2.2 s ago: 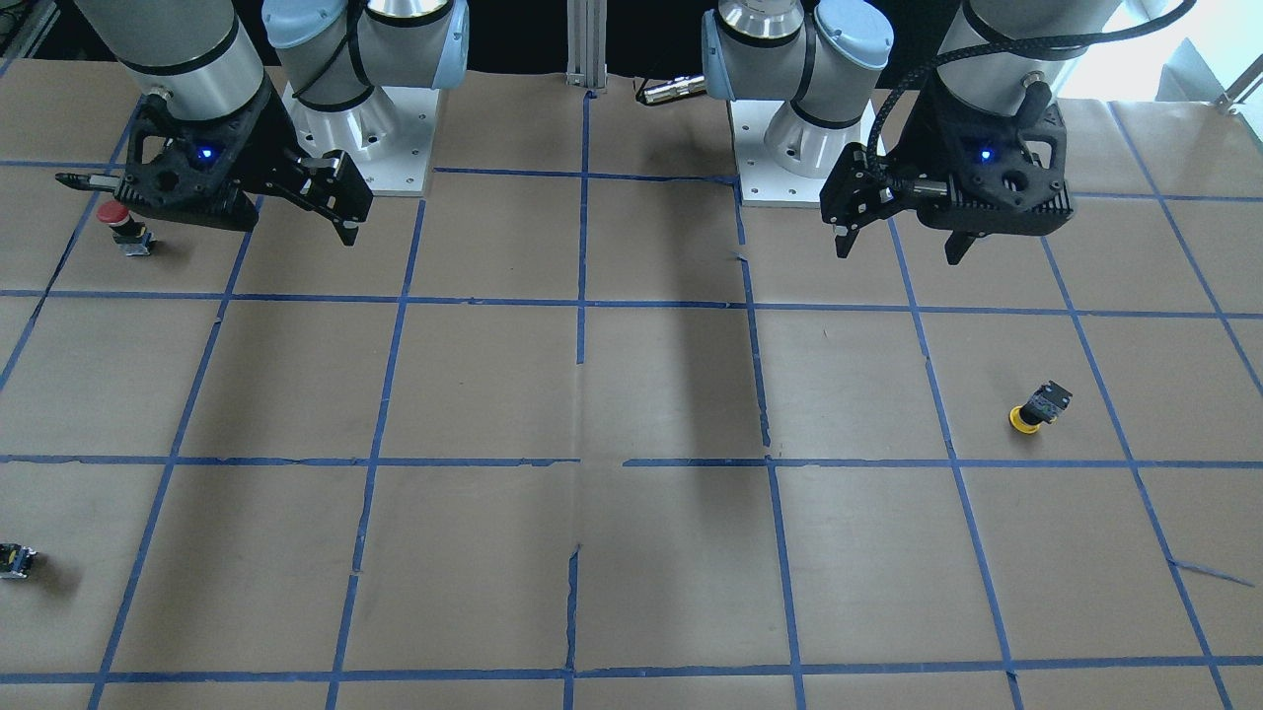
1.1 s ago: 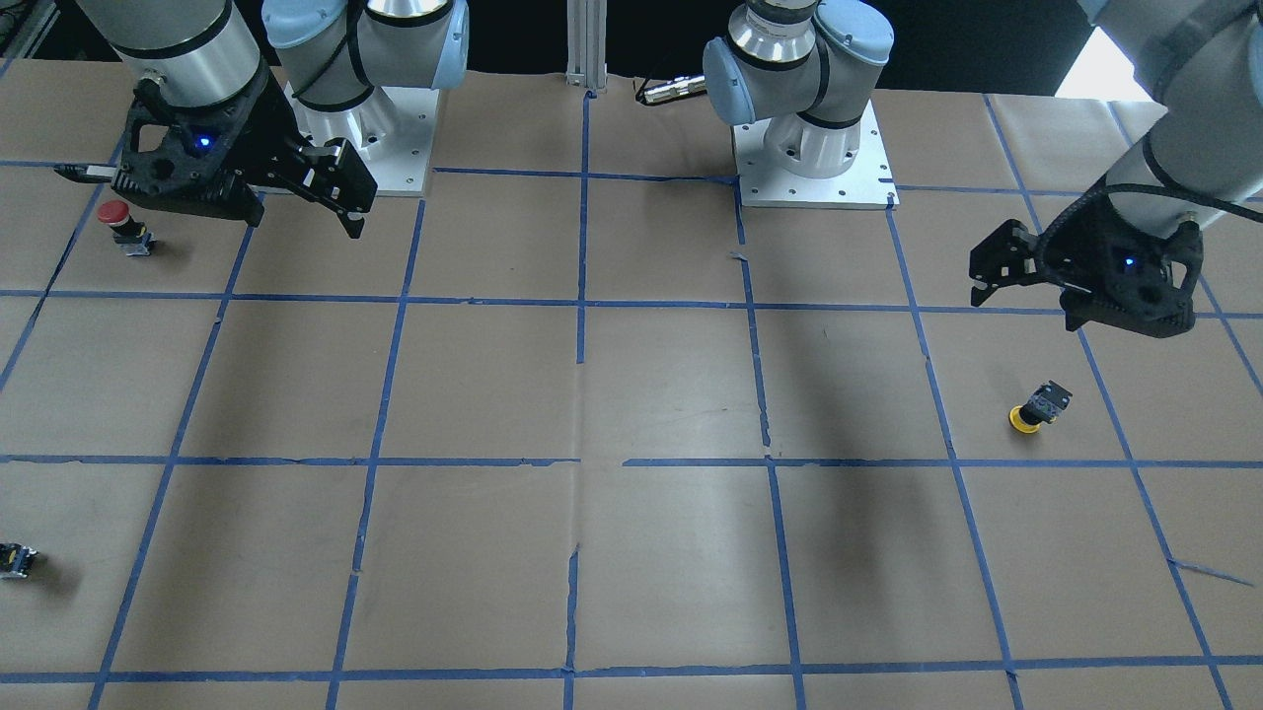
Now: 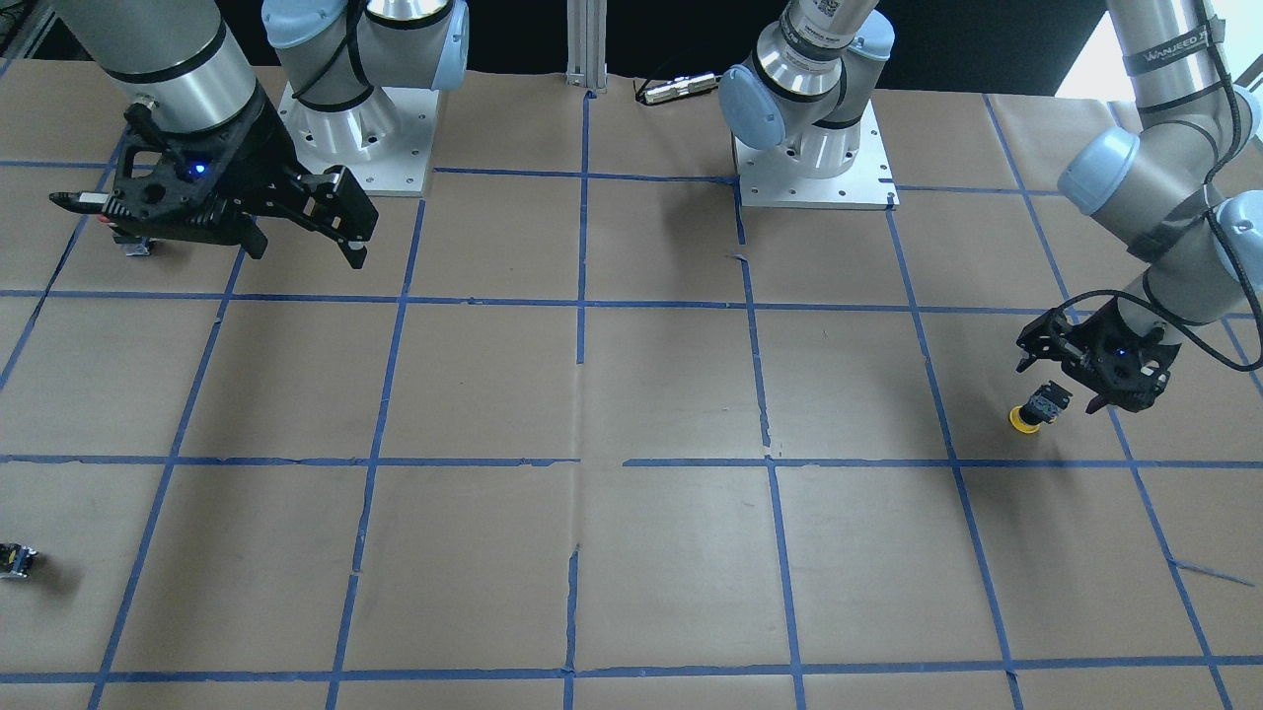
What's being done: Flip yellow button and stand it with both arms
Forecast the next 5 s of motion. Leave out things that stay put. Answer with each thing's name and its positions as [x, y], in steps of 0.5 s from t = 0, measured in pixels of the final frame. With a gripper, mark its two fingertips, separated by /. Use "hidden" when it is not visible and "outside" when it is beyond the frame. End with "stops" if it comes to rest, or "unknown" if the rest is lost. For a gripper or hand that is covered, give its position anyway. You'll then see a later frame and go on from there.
yellow push button: [1040, 408] [1040, 408] [1040, 409] [1040, 410] [979, 389] [883, 354] [762, 292] [630, 216] [579, 174] [564, 147] [548, 119]
robot's left gripper: [1086, 406]/[1022, 368] [1070, 407]/[1010, 373] [1085, 423]/[1023, 390] [1071, 418]/[1030, 396] [1053, 407]/[1025, 390] [924, 365]/[900, 345] [768, 304]/[749, 280] [626, 222]/[613, 191] [585, 168]/[581, 131] [562, 137]/[559, 98] [561, 132]/[558, 93]
robot's right gripper: [356, 261]/[265, 252] [373, 247]/[283, 243] [364, 252]/[275, 246] [339, 258]/[247, 246] [336, 261]/[245, 248] [338, 260]/[247, 247] [345, 266]/[257, 251] [379, 284]/[325, 256] [410, 266]/[394, 228] [441, 218]/[444, 175] [504, 172]/[500, 127]

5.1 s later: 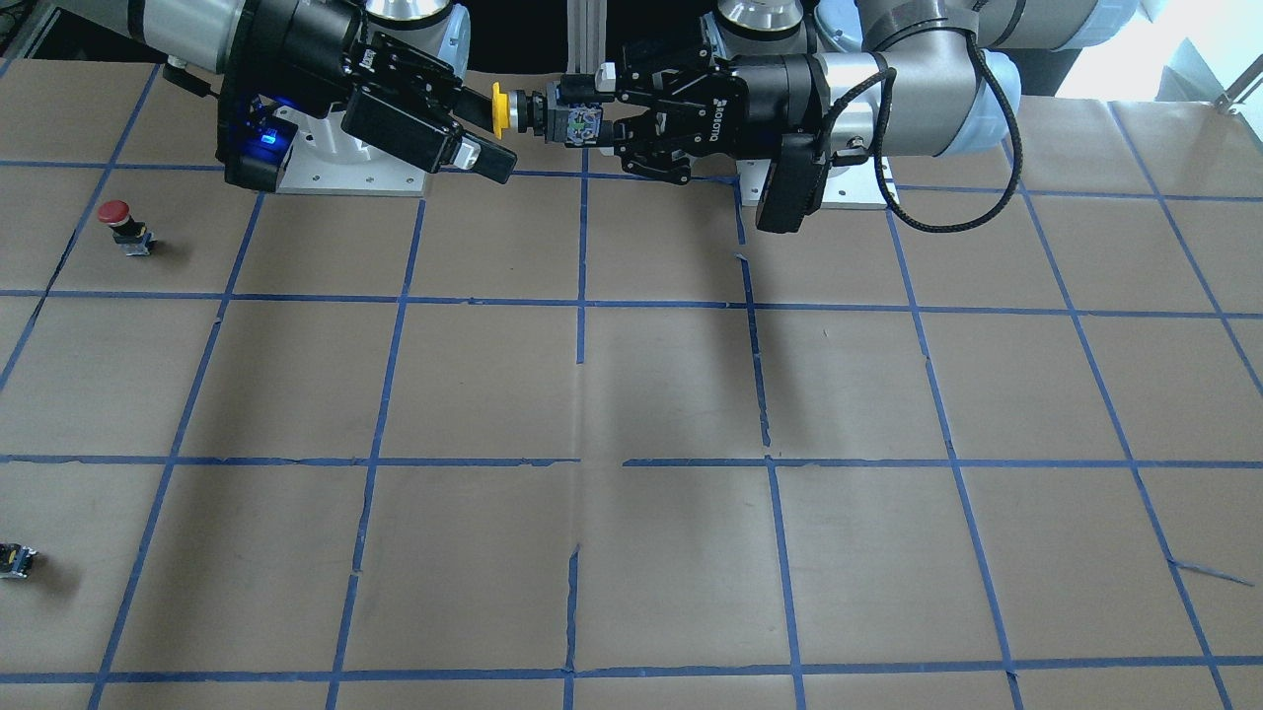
yellow push button: [547, 116] [547, 111] [547, 110] [547, 110] [542, 113] [482, 144] [422, 175] [362, 207] [274, 242] [186, 277] [122, 312]
robot's left gripper: [561, 132]/[558, 92] [560, 126]/[558, 86] [560, 125]/[558, 84] [560, 125]/[558, 84] [561, 125]/[558, 84] [576, 146]/[572, 64] [667, 220]/[653, 147] [776, 307]/[720, 267] [902, 299]/[810, 286] [958, 253]/[855, 246] [954, 266]/[852, 259]
robot's right gripper: [508, 171]/[503, 126] [510, 173]/[502, 125] [509, 136]/[504, 91] [517, 131]/[512, 91] [525, 126]/[522, 105] [518, 131]/[516, 109] [432, 168]/[436, 146] [340, 223]/[331, 211] [269, 252]/[239, 254] [192, 295]/[157, 309] [124, 293]/[90, 313]

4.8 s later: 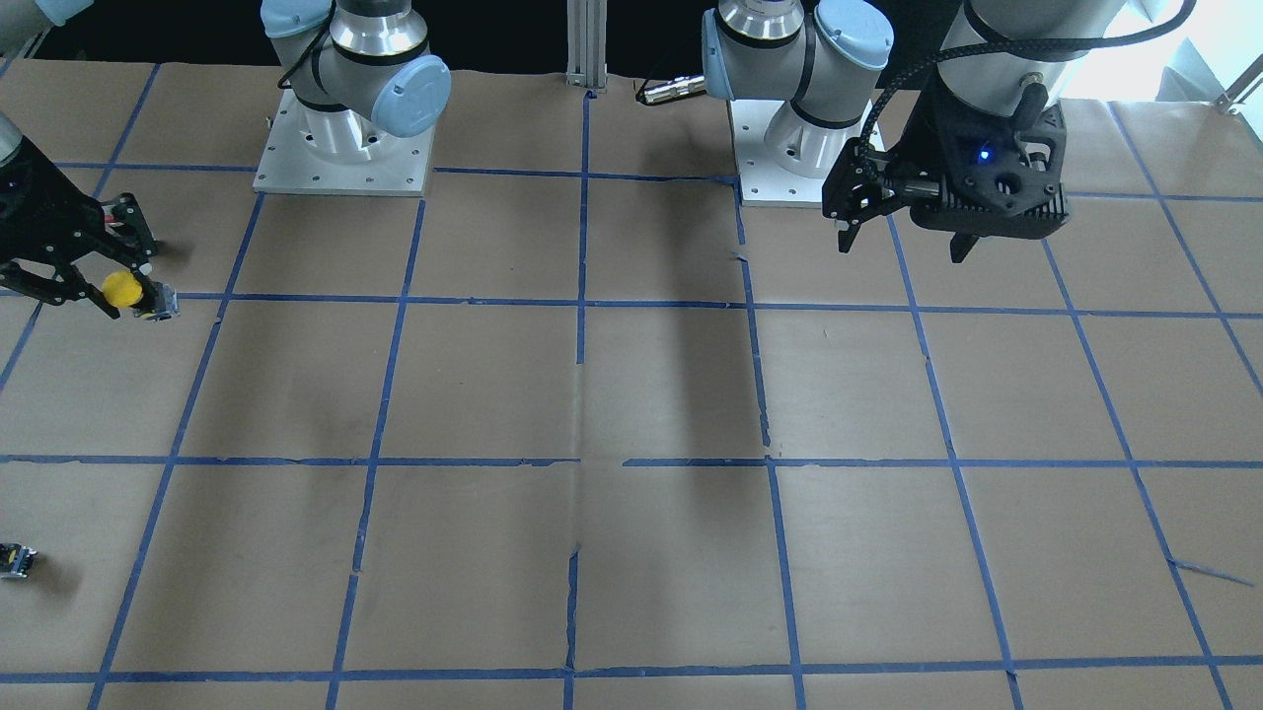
yellow push button: [138, 296] [102, 332] [75, 360] [70, 371] [65, 381] stops
robot's left gripper: [949, 255]/[847, 246] [958, 275]/[859, 272] [966, 272]/[868, 273] stops
robot's right gripper: [154, 294]/[119, 312] [102, 315]/[69, 338] [86, 355]/[56, 378] [87, 374]/[59, 397] [76, 368]/[47, 391] [80, 352]/[29, 390] [66, 327]/outside [64, 292]/outside [135, 262]/[49, 253] [289, 230]/[205, 204] [317, 214]/[232, 188]

